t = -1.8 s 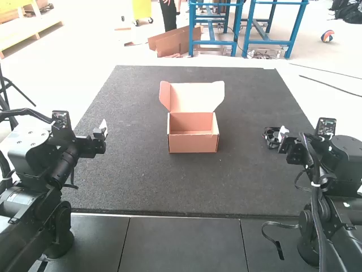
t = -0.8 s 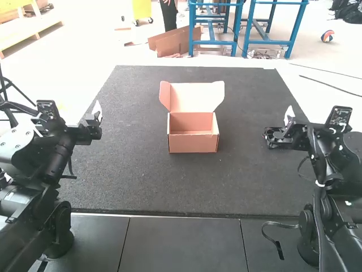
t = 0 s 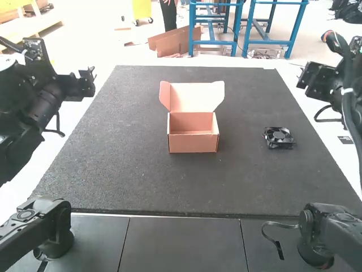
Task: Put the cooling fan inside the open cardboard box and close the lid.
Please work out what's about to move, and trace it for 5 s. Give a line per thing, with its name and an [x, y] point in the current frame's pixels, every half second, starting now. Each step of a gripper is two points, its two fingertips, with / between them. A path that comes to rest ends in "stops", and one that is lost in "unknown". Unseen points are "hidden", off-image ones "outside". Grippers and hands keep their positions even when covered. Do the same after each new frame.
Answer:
robot's left gripper: [61, 64]/[96, 65] [73, 53]/[106, 55] [82, 70]/[113, 72] [97, 81]/[125, 81] [99, 81]/[127, 80] [100, 81]/[128, 80] [100, 82]/[128, 81] stops
robot's right gripper: [303, 72]/[337, 78] [298, 81]/[330, 81] [301, 104]/[330, 105] [289, 124]/[313, 125] [293, 125]/[317, 128] [292, 129]/[315, 133] [290, 131]/[313, 134] [289, 134]/[311, 137] [288, 137]/[310, 140] [291, 140]/[301, 141] [291, 138]/[291, 138]

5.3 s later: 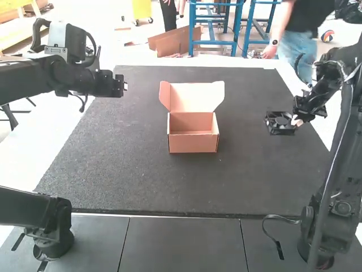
black cooling fan: [281, 123] [268, 91] [212, 95] [197, 107] [191, 120] [192, 134] stops
robot's left gripper: [100, 89]/[128, 88] [100, 96]/[127, 95] [97, 92]/[125, 92] [96, 92]/[124, 92] [95, 89]/[123, 89] [96, 87]/[124, 88] [106, 85]/[132, 85] [128, 82]/[152, 83] [130, 83]/[154, 85] [146, 79]/[169, 80] [149, 80]/[172, 82]
robot's right gripper: [294, 123]/[294, 123] [281, 93]/[281, 93] [224, 101]/[224, 101] [208, 108]/[208, 108] [204, 121]/[204, 121] [188, 111]/[207, 116] [208, 77]/[229, 81] [216, 73]/[236, 76] [212, 77]/[231, 80] [211, 82]/[227, 85] [215, 83]/[221, 84]

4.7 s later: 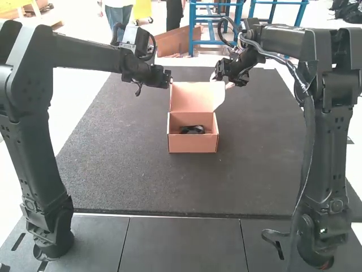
cardboard box with hinged lid: [195, 117] [195, 117] [195, 117] [194, 117] [193, 117] [192, 116] [192, 118] [192, 120] [192, 123] stops
robot's left gripper: [149, 79]/[172, 81] [149, 80]/[172, 82] [149, 81]/[171, 83] [148, 85]/[171, 87] [150, 87]/[172, 90] [149, 91]/[172, 94] [147, 96]/[170, 99] [149, 100]/[172, 103] [151, 110]/[173, 114] [143, 109]/[166, 114] [137, 93]/[162, 99]
robot's right gripper: [212, 82]/[225, 85] [216, 83]/[220, 84] [218, 86]/[218, 86] [217, 88]/[217, 88] [216, 91]/[216, 91] [213, 101]/[213, 101] [212, 109]/[212, 109] [212, 115]/[212, 115] [215, 125]/[215, 125] [215, 126]/[222, 126] [210, 118]/[231, 116]

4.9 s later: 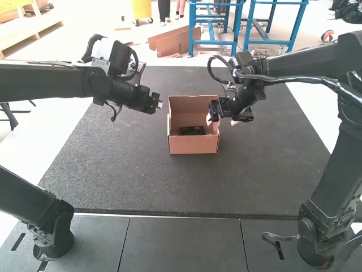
cardboard box with hinged lid: [193, 125] [193, 125] [193, 125] [193, 125] [193, 125] [193, 126] [193, 129] [193, 133] stops
robot's left gripper: [138, 99]/[162, 104] [136, 75]/[161, 80] [144, 66]/[169, 71] [150, 67]/[174, 72] [168, 80]/[191, 87] [168, 89]/[190, 96] [167, 97]/[188, 103] [168, 113]/[190, 120] [172, 121]/[193, 129] [171, 101]/[194, 108] [153, 59]/[179, 63]
robot's right gripper: [209, 122]/[231, 121] [221, 91]/[244, 91] [246, 78]/[272, 79] [251, 89]/[276, 89] [248, 95]/[272, 96] [247, 95]/[272, 96] [247, 98]/[272, 99] [248, 95]/[272, 95] [246, 98]/[271, 99] [250, 96]/[274, 97] [254, 68]/[280, 69]

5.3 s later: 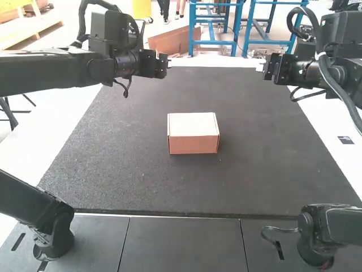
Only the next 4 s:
robot's left gripper: [145, 60]/[172, 63] [120, 68]/[149, 70] [96, 77]/[127, 80] [87, 94]/[118, 97] [91, 103]/[121, 107] [99, 112]/[128, 118] [74, 120]/[104, 118] [63, 123]/[94, 120] [67, 125]/[98, 124]
robot's right gripper: [259, 68]/[286, 69] [276, 65]/[308, 64] [288, 71]/[324, 69] [289, 85]/[326, 83] [282, 100]/[317, 97] [277, 115]/[311, 112] [275, 124]/[306, 123] [275, 128]/[306, 128] [275, 129]/[306, 130]

